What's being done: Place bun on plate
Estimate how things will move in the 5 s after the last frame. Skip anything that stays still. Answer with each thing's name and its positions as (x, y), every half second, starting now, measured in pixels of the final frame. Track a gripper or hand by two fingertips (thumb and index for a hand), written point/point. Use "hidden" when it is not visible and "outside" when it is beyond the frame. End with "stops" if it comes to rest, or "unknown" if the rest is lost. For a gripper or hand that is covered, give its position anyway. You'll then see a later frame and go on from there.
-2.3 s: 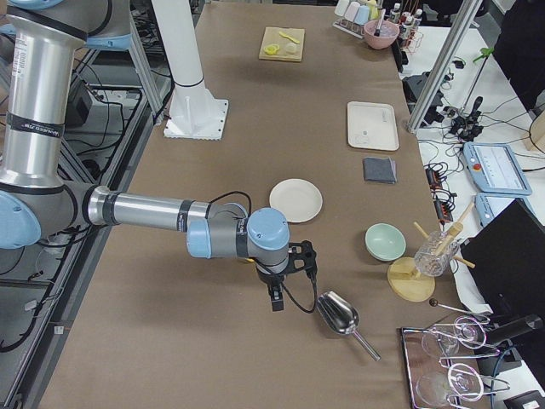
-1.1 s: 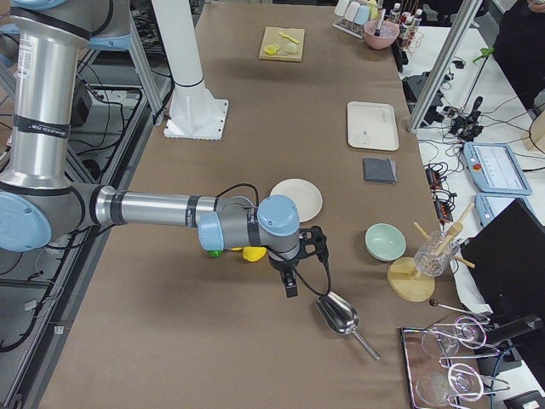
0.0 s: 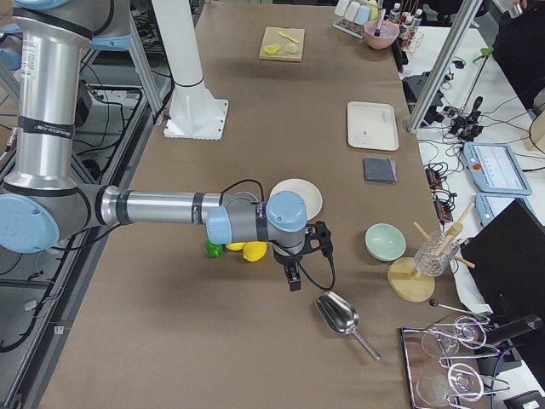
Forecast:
round cream plate: (295, 200) (295, 200) (295, 200) (295, 200) (295, 200) (295, 200) (295, 200) (296, 198) (298, 184) (300, 170) (297, 138)
robot's left gripper: outside/(291, 3) outside/(292, 3) outside/(293, 4) outside/(293, 4) outside/(293, 5) outside/(294, 4) outside/(295, 4) outside/(296, 3) outside/(296, 2) outside/(296, 2) (304, 5)/(301, 12)
robot's right gripper: (286, 255)/(293, 284) (286, 254)/(295, 283) (289, 244)/(296, 273) (293, 215)/(296, 240) (294, 210)/(296, 232) (301, 215)/(303, 232) (304, 212)/(305, 229) (301, 216)/(301, 231) (299, 221)/(299, 224) (304, 191)/(304, 192) (298, 145)/(298, 146)

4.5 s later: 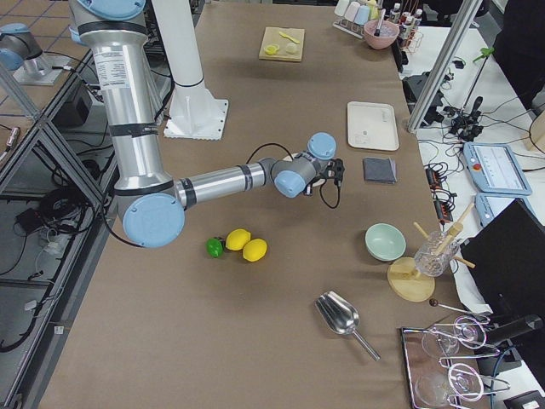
round cream plate: (301, 170) (296, 136) (292, 119) (290, 117) (291, 118) (292, 120) stops
pale bun: (291, 48) (291, 48) (291, 48) (291, 48) (291, 48) (292, 47) (292, 46) (292, 63) (292, 85) (291, 107) (290, 116)
human hand: outside outside outside (517, 9)/(508, 10) (519, 16)/(508, 18) (519, 17)/(508, 18) (519, 17)/(508, 18) (522, 15)/(513, 17) (527, 13)/(519, 15) (532, 10)/(526, 13) (531, 11)/(525, 15)
robot's left gripper: outside/(297, 2) (304, 6)/(301, 14) (300, 27)/(297, 35) (297, 41)/(294, 48) (294, 46)/(292, 51) (293, 49)/(292, 51) (293, 49)/(293, 50) (299, 55)/(299, 56) (298, 86)/(298, 87) (292, 113)/(292, 114) (289, 120)/(289, 122)
robot's right gripper: (304, 187)/(304, 189) (298, 143)/(297, 144) (289, 130)/(289, 131) (289, 130)/(289, 131) (290, 130)/(290, 131) (290, 129)/(289, 134) (295, 118)/(291, 135) (306, 125)/(301, 143) (314, 162)/(312, 183) (309, 202)/(311, 224) (308, 208)/(310, 230)

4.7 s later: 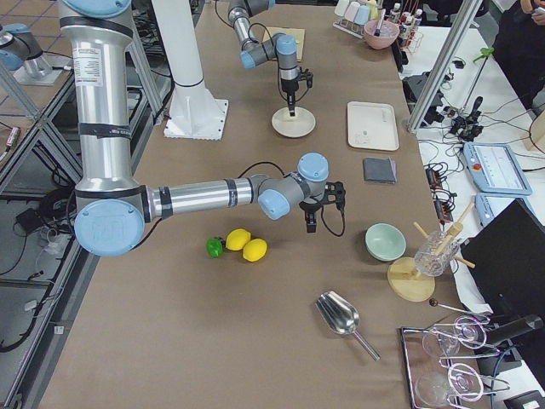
green-handled reacher tool: (475, 82) (475, 82) (475, 82) (475, 82) (475, 82) (475, 82) (475, 82) (475, 82) (476, 81) (478, 76) (481, 72)
human hand: (534, 9)/(528, 13) (529, 12)/(523, 17) (525, 15)/(519, 20) outside outside outside outside (487, 50)/(473, 57) (489, 51)/(474, 59) (494, 46)/(481, 54) (499, 39)/(489, 46)
robot's left gripper: (292, 116)/(292, 118) (289, 120)/(289, 123) (289, 114)/(288, 124) (296, 101)/(295, 110) (310, 59)/(307, 68) (320, 14)/(314, 24) outside outside stops
robot's right gripper: (308, 206)/(310, 229) (308, 207)/(310, 230) (309, 206)/(311, 229) (311, 206)/(313, 229) (320, 225)/(324, 251) (322, 238)/(330, 266) (321, 242)/(329, 271) (315, 246)/(321, 275) (311, 248)/(317, 276) (308, 250)/(313, 278) (303, 252)/(309, 281)

